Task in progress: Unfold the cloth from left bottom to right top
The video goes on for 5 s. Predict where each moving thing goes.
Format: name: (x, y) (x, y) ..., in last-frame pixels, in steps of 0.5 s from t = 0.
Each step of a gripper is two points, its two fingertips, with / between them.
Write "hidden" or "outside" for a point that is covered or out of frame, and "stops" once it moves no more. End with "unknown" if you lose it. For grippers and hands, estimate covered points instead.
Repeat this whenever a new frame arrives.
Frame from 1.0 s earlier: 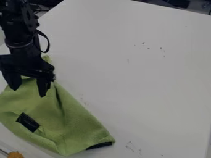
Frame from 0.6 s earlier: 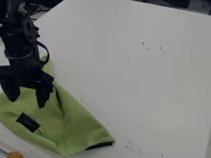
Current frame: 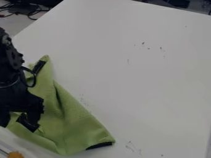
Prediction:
green cloth with black tape: (50, 112) (50, 112) (50, 112) (51, 111) (55, 108) (67, 99) (75, 96) (81, 95) (88, 94) stops
black robot gripper: (4, 127)/(32, 128) (9, 128)/(33, 129) (17, 126)/(25, 126) (17, 114)/(25, 115) (35, 81)/(43, 82) (87, 58)/(93, 58) (121, 52)/(127, 52) (135, 60)/(140, 61) (141, 66)/(148, 67) (137, 69)/(149, 72) (120, 60)/(138, 65)

